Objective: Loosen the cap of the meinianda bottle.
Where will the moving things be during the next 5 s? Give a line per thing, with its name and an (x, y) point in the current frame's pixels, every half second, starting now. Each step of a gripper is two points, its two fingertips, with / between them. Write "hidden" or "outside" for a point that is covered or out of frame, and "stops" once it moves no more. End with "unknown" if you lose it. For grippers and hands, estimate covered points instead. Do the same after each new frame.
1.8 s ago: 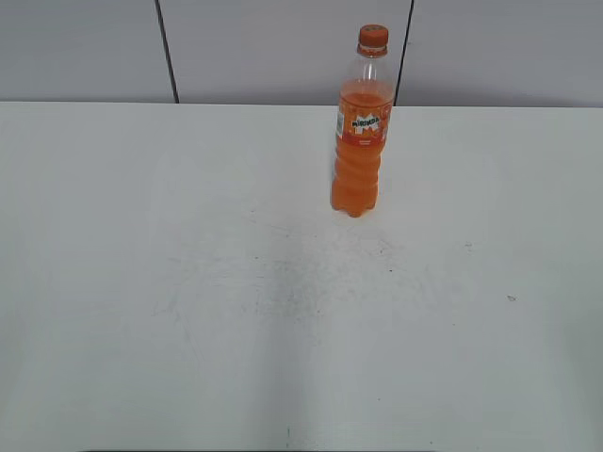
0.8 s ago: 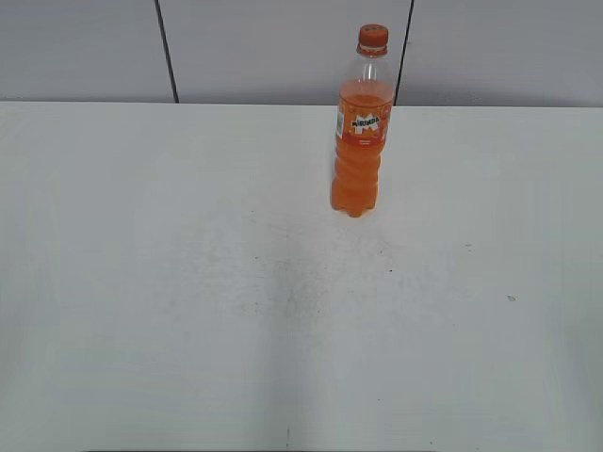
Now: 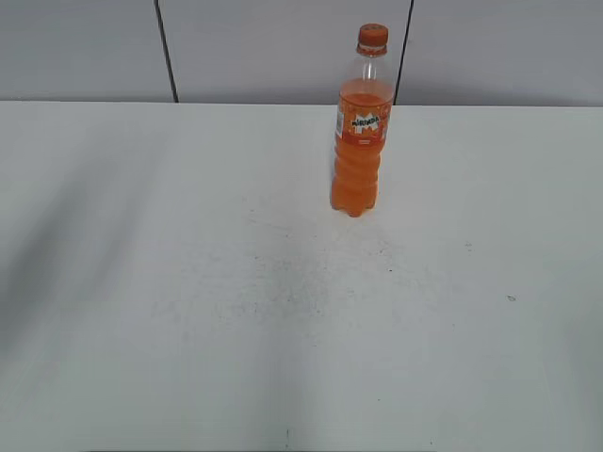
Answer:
orange Mirinda soda bottle: (362, 131) (362, 131) (362, 131) (362, 131) (362, 131) (362, 131) (362, 131) (343, 149) (324, 166) (310, 184) (299, 190)
orange bottle cap: (373, 36) (373, 36) (373, 36) (373, 36) (373, 36) (373, 36) (373, 36) (355, 49) (336, 62) (323, 81) (309, 92)
robot's left gripper: outside (126, 74)/(164, 101) (211, 113)/(234, 147) (295, 125)/(305, 155) (352, 117)/(361, 145) (375, 121)/(386, 147) (388, 124)/(399, 143) (386, 128)/(394, 146) (346, 139)/(355, 161) (334, 176)/(344, 201) (327, 182)/(339, 205)

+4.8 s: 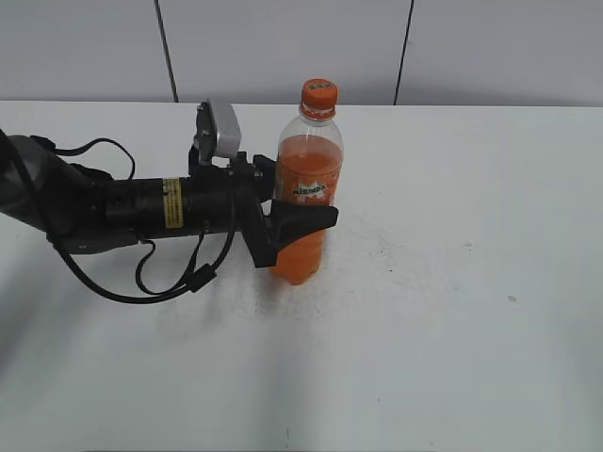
orange Mirinda soda bottle: (306, 193) (291, 187) (276, 180) stops
orange bottle cap: (319, 94) (297, 89) (274, 83) stops
robot's left gripper: (327, 181)/(339, 205) (316, 178)/(329, 200) (295, 169)/(307, 191) (298, 172)/(309, 194) stops
robot's right gripper: outside outside outside outside outside outside (506, 1)/(562, 20) (335, 8)/(393, 28) (259, 40)/(318, 54) (255, 72)/(311, 82) (243, 76)/(294, 84)

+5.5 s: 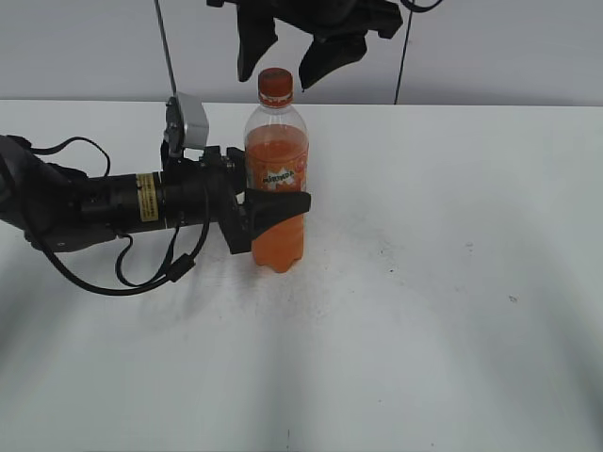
orange bottle cap: (275, 83) (275, 83) (276, 83) (275, 87) (273, 90) (273, 94) (279, 95) (282, 96) (283, 97) (282, 94) (273, 73)
robot's left gripper: (300, 171)/(312, 193) (300, 171)/(312, 193) (300, 171)/(312, 193) (301, 172)/(312, 194) (302, 174)/(313, 197) (304, 177)/(314, 201) (306, 179)/(315, 204) (307, 183)/(316, 207) (307, 184)/(316, 208) (308, 187)/(316, 212) (308, 189)/(316, 214)
robot's right gripper: (246, 74)/(297, 81) (249, 81)/(299, 86) (260, 85)/(288, 87) (260, 101)/(278, 87) (272, 110)/(269, 86) (281, 111)/(267, 86) (289, 109)/(273, 85) (286, 111)/(270, 86) (291, 108)/(264, 89) (292, 105)/(262, 92) (281, 79)/(250, 64)

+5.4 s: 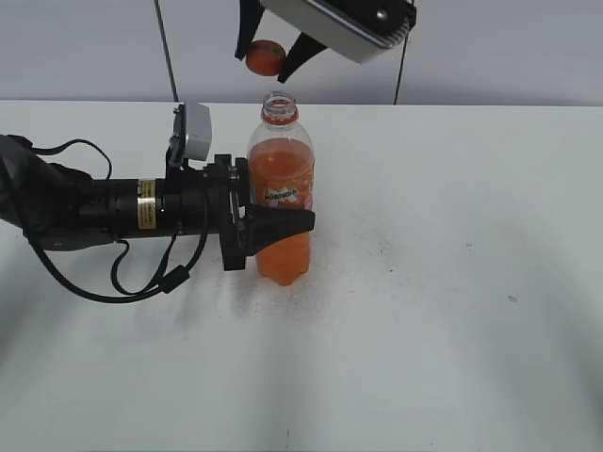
orange bottle cap: (266, 57) (279, 25) (380, 31) (501, 133) (516, 184) (530, 236) (542, 280) (538, 286) stops
robot's left gripper: (308, 189)/(316, 214) (308, 189)/(316, 213) (307, 187)/(316, 211) (307, 187)/(316, 210) (306, 187)/(316, 210) (307, 187)/(316, 210) (307, 187)/(316, 210) (307, 187)/(316, 210) (307, 187)/(316, 210) (304, 185)/(316, 213) (300, 116)/(314, 151)
robot's right gripper: (276, 69)/(245, 50) (279, 46)/(276, 18) (373, 23)/(394, 8) (488, 152)/(512, 149) (519, 236)/(542, 238) (530, 271)/(554, 272) (527, 283)/(550, 284) (519, 285)/(558, 287) (515, 248)/(563, 252) (515, 226)/(563, 231) (517, 230)/(565, 235)

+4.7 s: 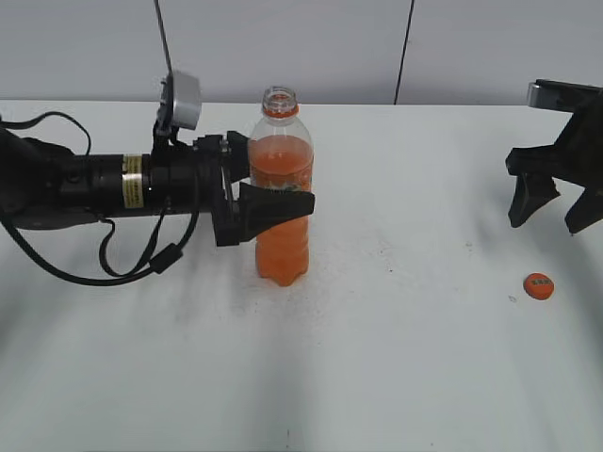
robot's left gripper: (303, 163)/(315, 193) (295, 67)/(311, 107) outside outside outside/(45, 105) outside outside outside stops
robot's right gripper: (515, 227)/(563, 231) (518, 232)/(567, 237) (536, 195)/(586, 198) (556, 115)/outside (572, 93)/outside outside outside outside stops

